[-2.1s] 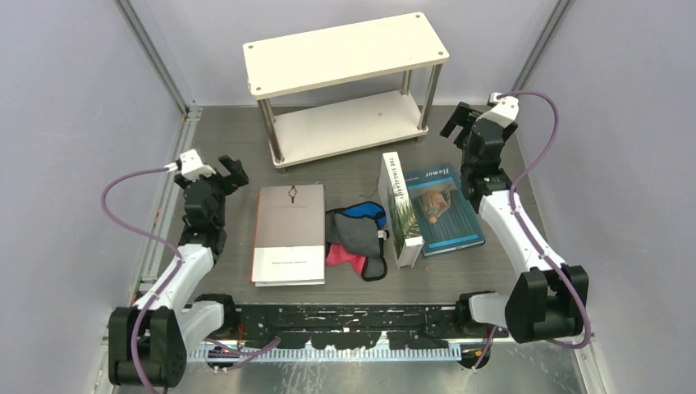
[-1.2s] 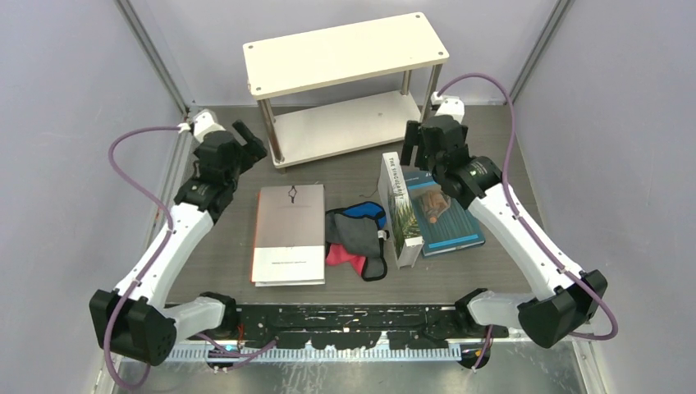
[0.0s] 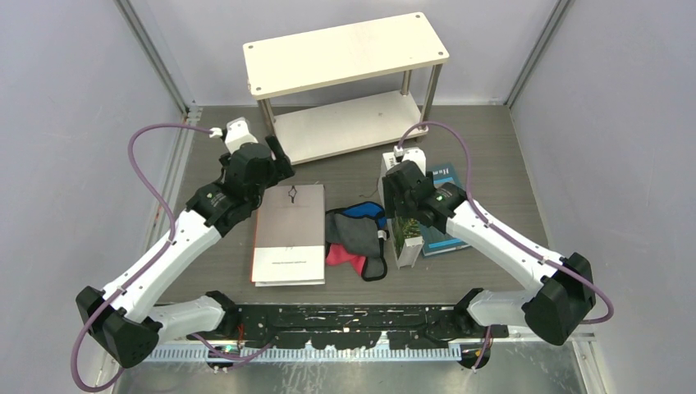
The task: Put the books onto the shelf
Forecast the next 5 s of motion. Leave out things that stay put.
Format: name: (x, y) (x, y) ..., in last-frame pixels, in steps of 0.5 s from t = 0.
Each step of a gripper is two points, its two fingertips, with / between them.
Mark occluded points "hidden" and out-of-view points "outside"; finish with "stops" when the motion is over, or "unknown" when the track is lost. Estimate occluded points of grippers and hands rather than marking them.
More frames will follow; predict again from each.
white book with palm leaf cover: (399, 209) (399, 209) (399, 209) (399, 209) (400, 208) (400, 201) (398, 194) (387, 179) (375, 165) (378, 151) (384, 136)
robot's left gripper: (258, 170)/(287, 158) (261, 172)/(290, 161) (266, 175)/(295, 165) (262, 177)/(291, 167) (259, 178)/(288, 167) (254, 181)/(283, 170) (251, 183)/(280, 172) stops
robot's right gripper: (392, 207)/(418, 204) (395, 209)/(426, 206) (399, 229)/(429, 225) (395, 239)/(422, 234) (405, 234)/(423, 233) (406, 232)/(422, 231) (404, 218)/(420, 216) (394, 204)/(411, 200) (377, 184)/(393, 180) (378, 167)/(394, 164) (386, 155)/(401, 153)

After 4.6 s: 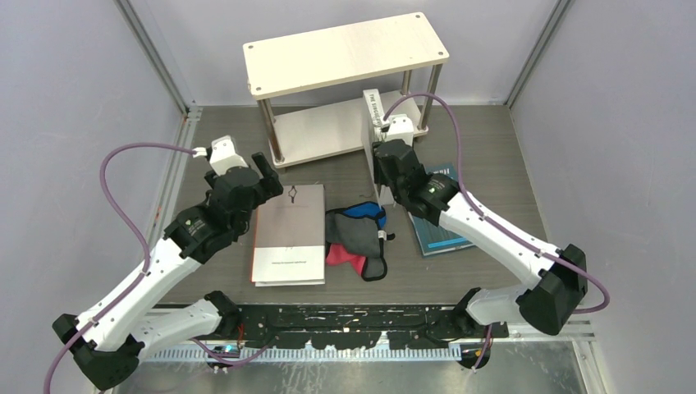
white book with palm leaf cover: (378, 147) (386, 131) (393, 116) (400, 100) (401, 100) (402, 100) (402, 100) (407, 100) stops
robot's left gripper: (246, 183)/(275, 172) (249, 180)/(279, 171) (259, 175)/(289, 167) (268, 173)/(297, 166) (275, 169)/(304, 162) (276, 169)/(305, 162) (276, 169)/(305, 162) (277, 167)/(306, 159) (278, 165)/(308, 159) (300, 160)/(331, 167) (343, 205)/(369, 228)
robot's right gripper: (381, 163)/(397, 161) (389, 146)/(404, 145) (392, 123)/(406, 123) (398, 105)/(414, 103) (402, 105)/(425, 102) (406, 111)/(429, 109) (410, 111)/(427, 110) (415, 110)/(434, 110) (417, 110)/(442, 110) (417, 99)/(445, 100) (425, 111)/(456, 115)

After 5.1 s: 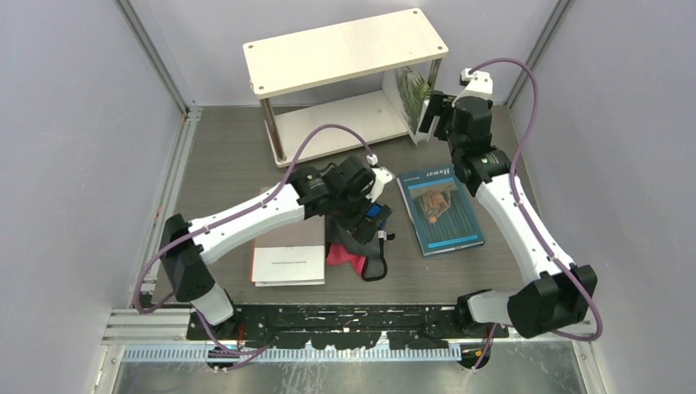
grey, blue and red cloth: (357, 239) (357, 239) (357, 239) (357, 239) (357, 237) (378, 219) (306, 167) (232, 114) (197, 105) (207, 125) (217, 130)
robot's left gripper: (348, 216)/(372, 239) (356, 232)/(379, 254) (355, 225)/(378, 247) (354, 232)/(376, 252) (365, 239)/(367, 241) (385, 210)/(387, 212) (344, 135)/(348, 136) (245, 77)/(250, 77) (182, 97)/(186, 95) (207, 122)/(209, 120) (213, 101)/(215, 99)
robot's right gripper: (428, 113)/(460, 119) (439, 124)/(472, 132) (442, 122)/(474, 131) (440, 126)/(472, 134) (442, 127)/(474, 136) (455, 124)/(489, 134) (464, 110)/(499, 121) (453, 101)/(488, 111) (443, 95)/(477, 104) (441, 106)/(472, 114) (440, 131)/(470, 139)

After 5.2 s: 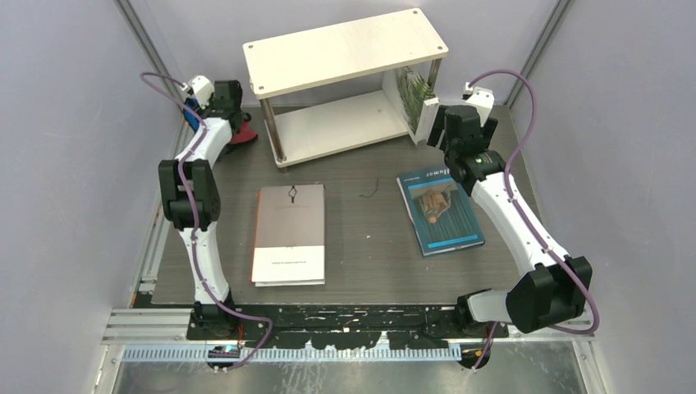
grey, blue and red cloth: (217, 130) (217, 154) stops
robot's left gripper: (211, 125)/(219, 117) (189, 135)/(203, 118) (209, 141)/(227, 121) (282, 175)/(306, 167) (358, 207)/(381, 208) (394, 223)/(413, 222) (403, 225)/(418, 220) (410, 224)/(422, 218) (413, 223)/(422, 217) (418, 218)/(424, 213) (418, 217)/(419, 216)
robot's right gripper: (442, 133)/(473, 141) (443, 135)/(475, 143) (450, 146)/(481, 157) (463, 159)/(492, 178) (481, 171)/(504, 195) stops

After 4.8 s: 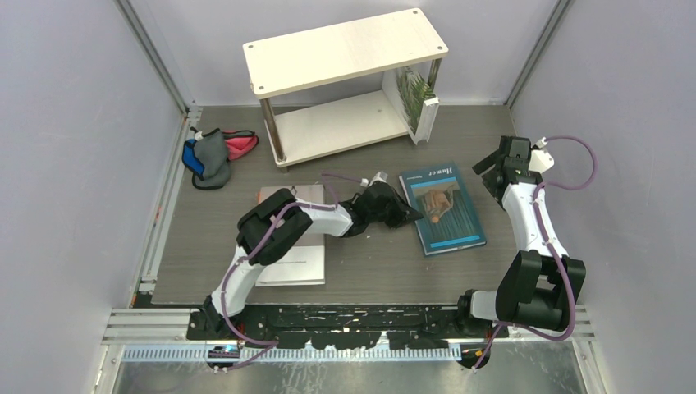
teal Humor book: (443, 208) (420, 203) (397, 190) (371, 178) (356, 171) (350, 162) (354, 163) (358, 164) (360, 164) (363, 167) (364, 168)
robot's left gripper: (421, 216)/(421, 216) (408, 213)/(408, 212) (387, 193)/(387, 193) (360, 183)/(361, 183) (345, 179)/(345, 179) (342, 170)/(343, 169) (346, 170)/(346, 169) (350, 170)/(350, 169) (352, 172)/(353, 172) (351, 175)/(351, 173) (341, 185)/(346, 174)
robot's right gripper: (483, 174)/(501, 199) (485, 164)/(503, 190) (478, 159)/(496, 184) (453, 168)/(470, 193) (428, 178)/(439, 202) (411, 189)/(417, 214) (405, 176)/(407, 200) (395, 173)/(397, 197) (391, 163)/(392, 186) (390, 167)/(390, 179) (389, 172)/(390, 180)

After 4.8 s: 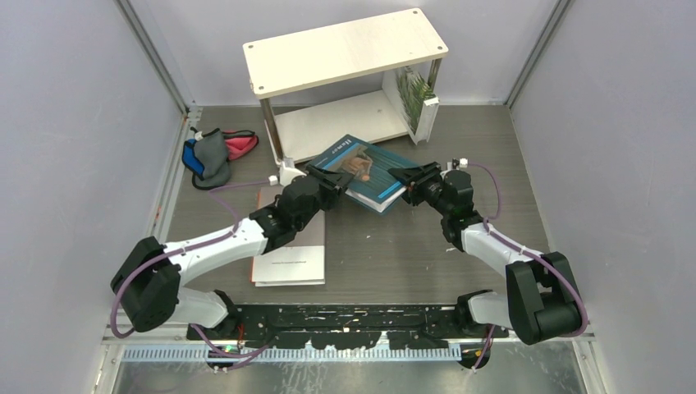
teal Humor book: (365, 173) (362, 159) (364, 143) (365, 131) (365, 120) (369, 111) (381, 106) (386, 103) stops
robot's left gripper: (346, 183)/(350, 174) (330, 188)/(336, 176) (310, 194)/(318, 182) (280, 210)/(292, 199) (259, 221)/(273, 210) (247, 225)/(262, 214) (239, 229)/(254, 217) stops
robot's right gripper: (389, 171)/(390, 179) (387, 157)/(389, 164) (385, 135)/(389, 140) (384, 127)/(390, 131) (374, 118)/(382, 119) (378, 116)/(388, 115) (386, 112)/(400, 111) (390, 120)/(411, 119) (394, 122)/(414, 120) stops

